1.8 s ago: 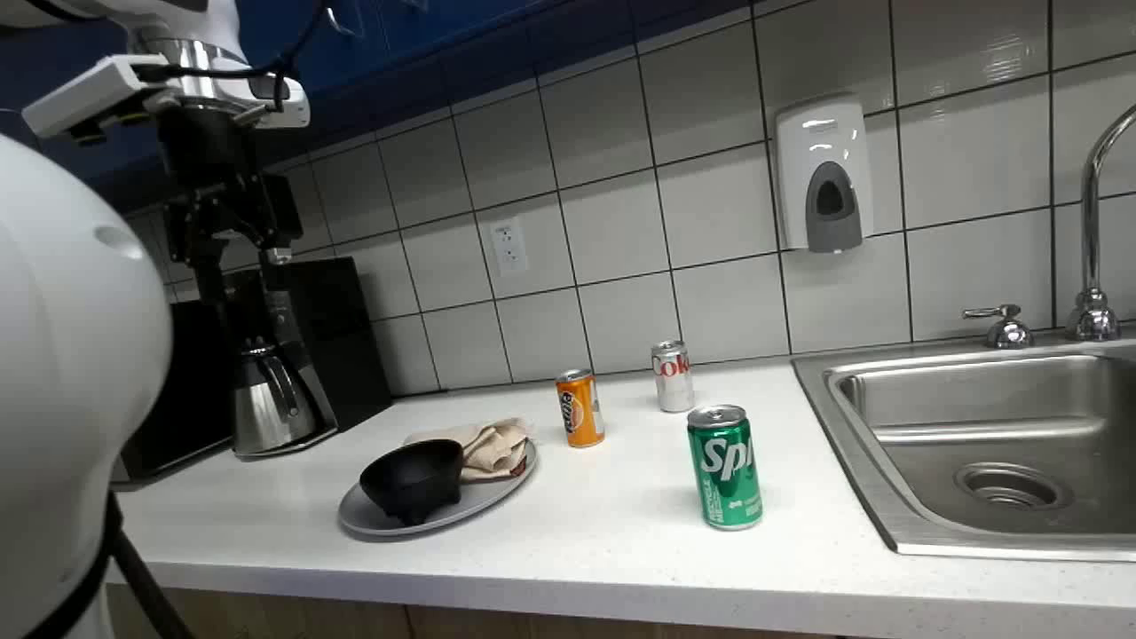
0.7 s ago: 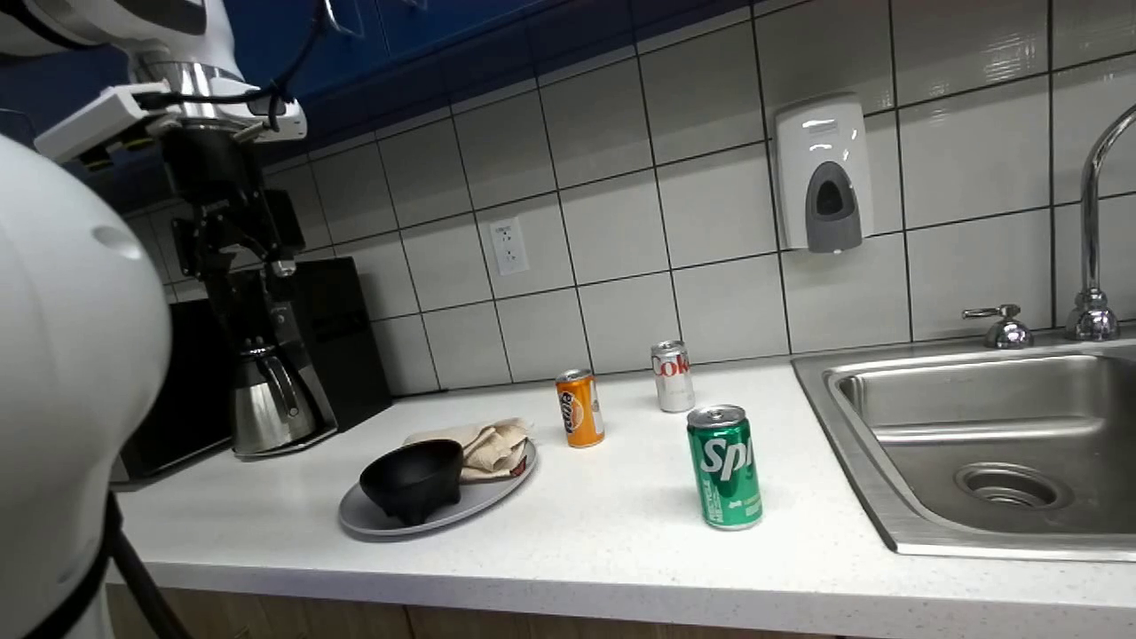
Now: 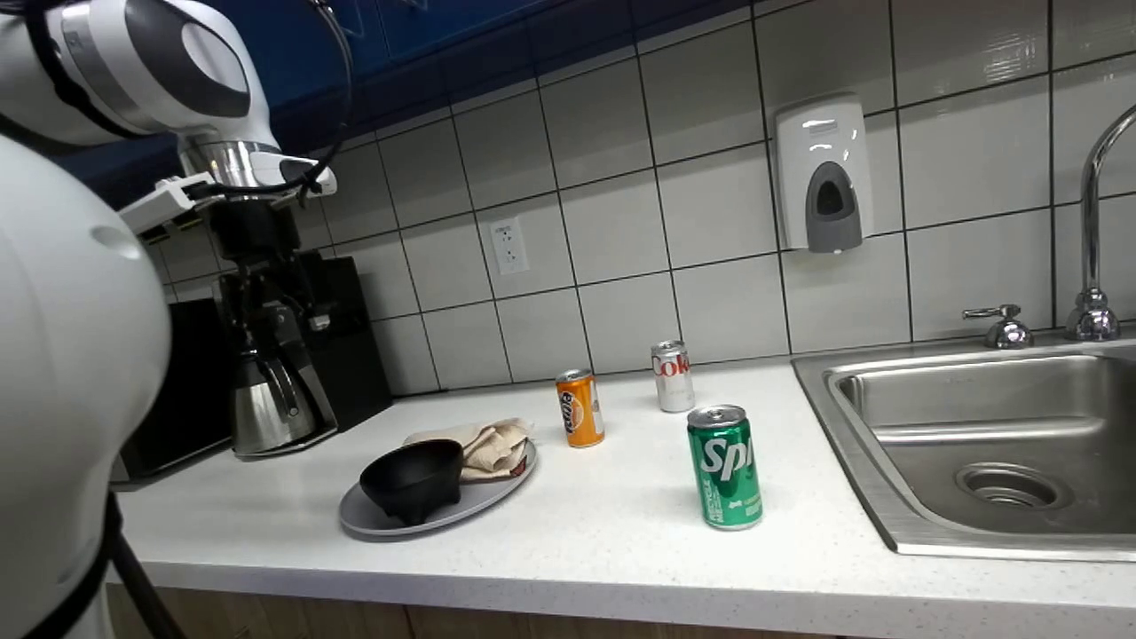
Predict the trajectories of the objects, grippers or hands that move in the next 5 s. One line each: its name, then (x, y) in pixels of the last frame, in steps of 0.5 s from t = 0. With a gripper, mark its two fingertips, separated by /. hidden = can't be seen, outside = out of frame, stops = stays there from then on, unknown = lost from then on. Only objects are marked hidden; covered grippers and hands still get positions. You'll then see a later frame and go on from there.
black bowl: (414, 479) (414, 479) (414, 479) (414, 479) (414, 479) (414, 479) (414, 479) (414, 479) (418, 474) (419, 465) (413, 451)
gripper: (324, 348)/(273, 356) (353, 369)/(296, 378) (383, 389)/(322, 400) (391, 410)/(332, 418) (398, 429)/(340, 436) (405, 442)/(348, 447) (409, 455)/(352, 460) (411, 464)/(357, 468) (399, 472)/(377, 474) (392, 460)/(386, 461) (381, 449)/(375, 450)

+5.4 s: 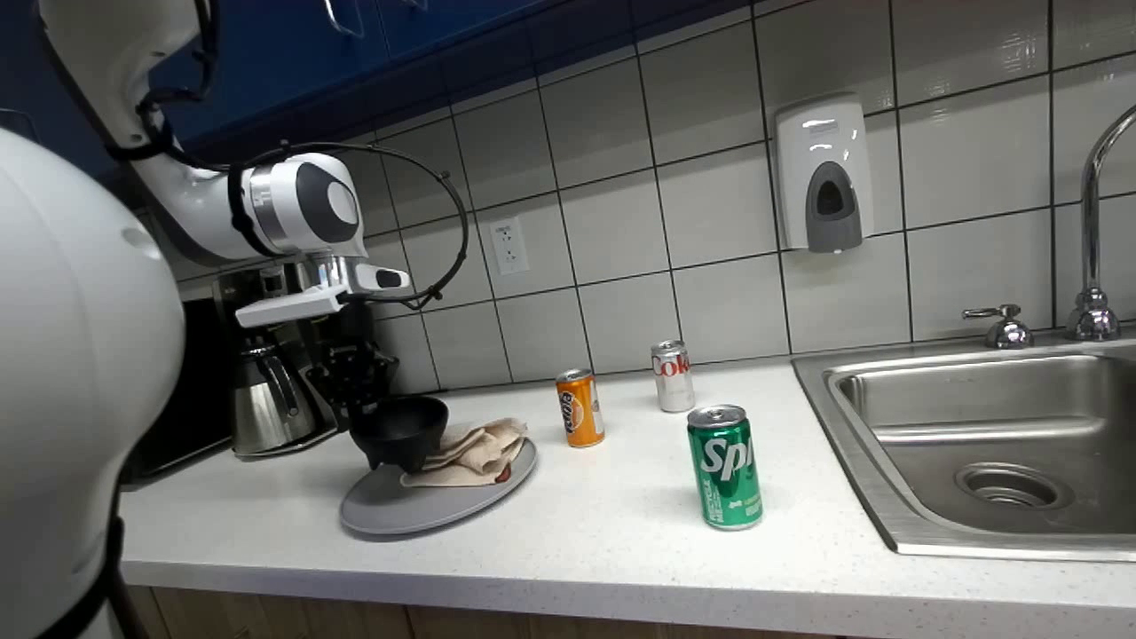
black bowl: (399, 431) (388, 417) (376, 403) (366, 403) (363, 411) (370, 415) (382, 418) (395, 421) stops
gripper: (367, 429)/(362, 430) (348, 411)/(342, 412) (342, 396)/(336, 397) (335, 404)/(330, 405) (331, 410)/(325, 412) (341, 416)/(335, 418) (355, 423)/(350, 425) (368, 423)/(363, 425) (375, 425)/(370, 427) (388, 411)/(355, 422) (389, 382)/(341, 398)

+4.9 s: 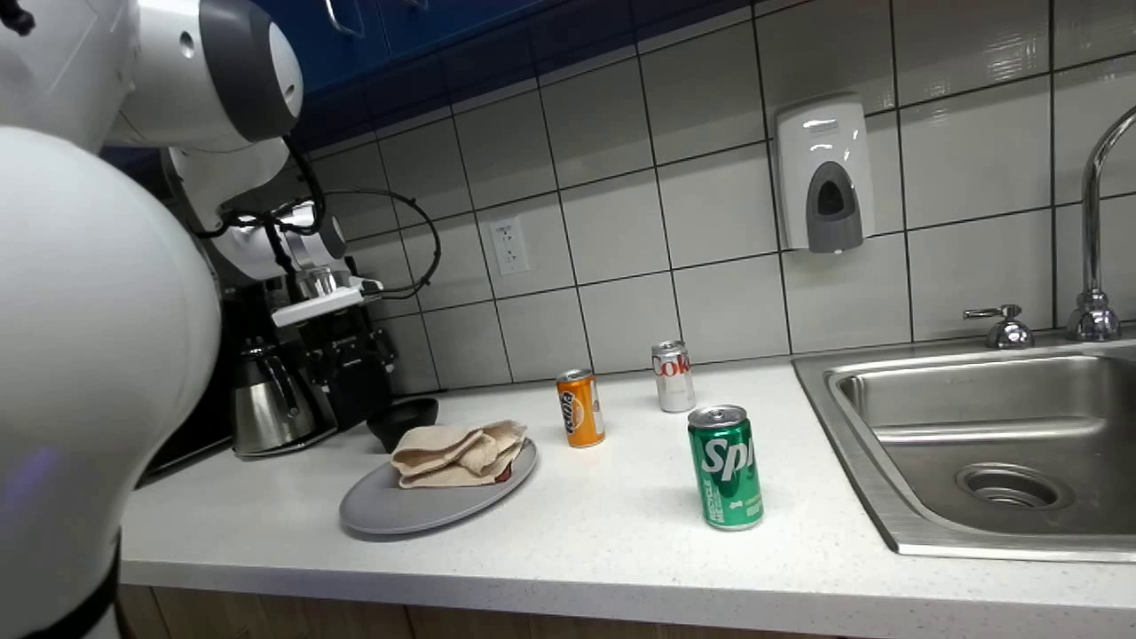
gripper: (390, 384)/(342, 400) (385, 375)/(336, 392) (391, 382)/(340, 401) (406, 402)/(353, 422) (425, 422)/(371, 442) (437, 434)/(383, 453) (444, 447)/(391, 465) (451, 451)/(397, 468) (451, 457)/(407, 470) (438, 466)/(425, 470) (434, 465)/(430, 466)

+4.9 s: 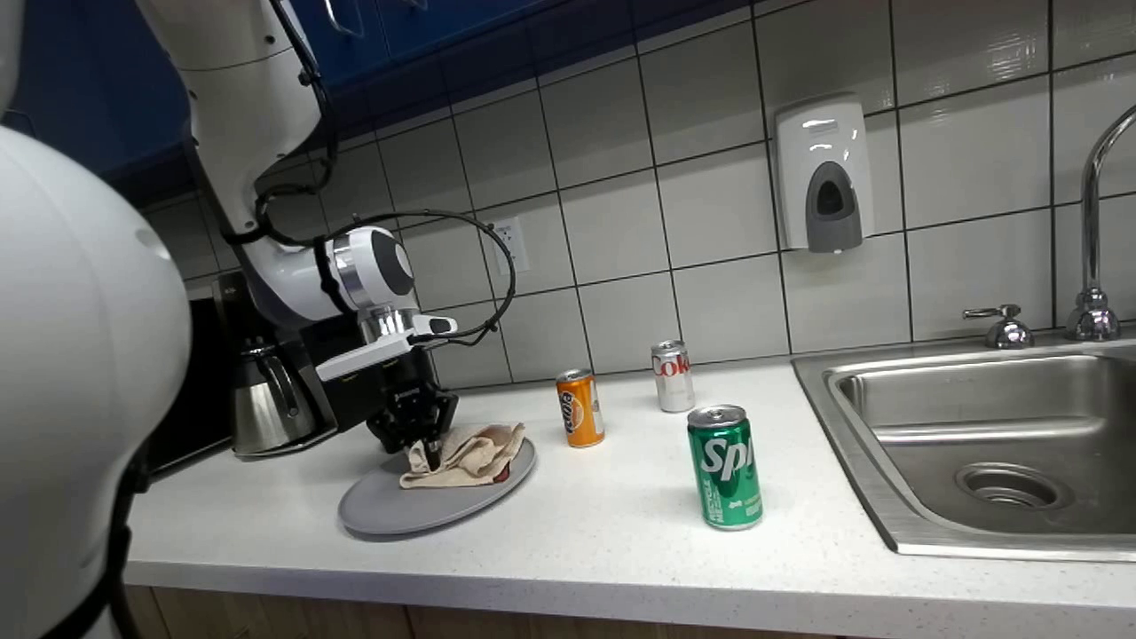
beige cloth: (463, 456) (454, 454) (426, 449) (381, 444) (359, 442) (344, 440) (315, 435) (296, 444) (297, 456) (302, 466) (307, 472)
gripper: (434, 466)/(430, 467) (422, 450)/(418, 451) (371, 428)/(367, 429) (331, 412)/(326, 413) (310, 404)/(306, 405) (295, 396)/(290, 398) (282, 390)/(278, 391) (275, 403)/(270, 405) (283, 419)/(279, 421) (298, 433)/(294, 435) (306, 452)/(302, 453)

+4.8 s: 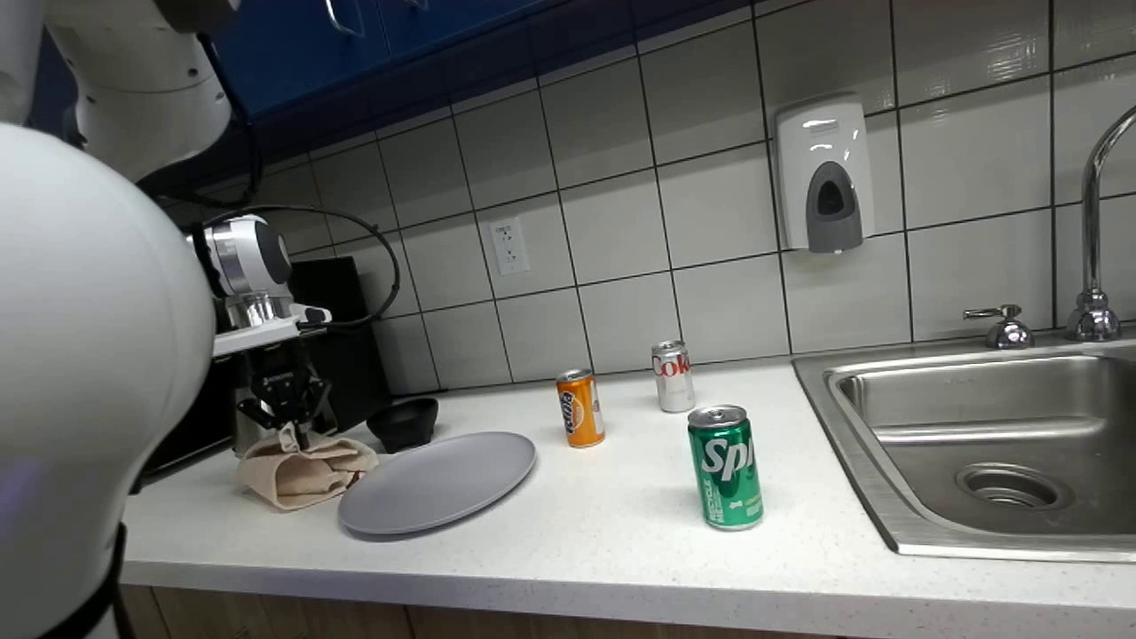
gripper: (304, 445)/(299, 446) (311, 456)/(302, 458) (328, 436)/(286, 447) (341, 402)/(283, 417) (362, 394)/(303, 407) (407, 383)/(350, 395) (453, 384)/(396, 394) (488, 389)/(429, 398) (525, 389)/(464, 395) (555, 388)/(493, 391) (576, 392)/(514, 394)

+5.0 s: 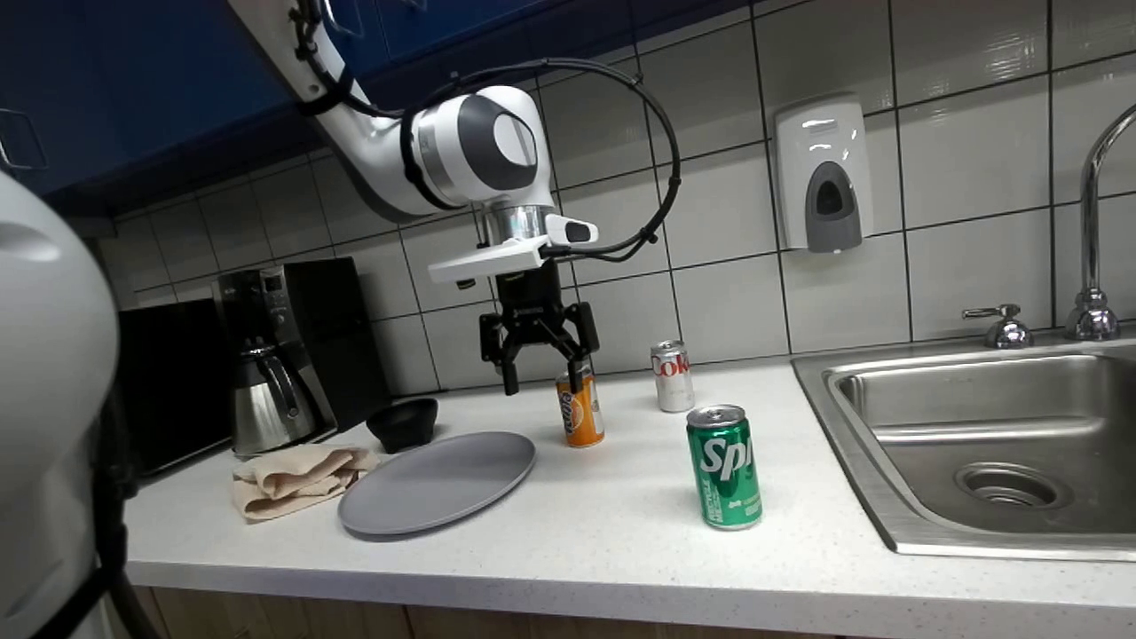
orange soda can: (580, 408) (580, 408) (580, 408) (580, 408) (580, 408) (580, 408) (578, 408) (569, 406) (545, 401) (517, 401) (489, 404)
gripper: (576, 392)/(514, 394) (592, 394)/(531, 397) (602, 396)/(543, 400) (600, 395)/(542, 400) (601, 397)/(545, 402) (597, 401)/(555, 405) (595, 402)/(558, 405) (588, 398)/(551, 402) (563, 392)/(526, 396) (533, 389)/(495, 395) (507, 395)/(469, 402)

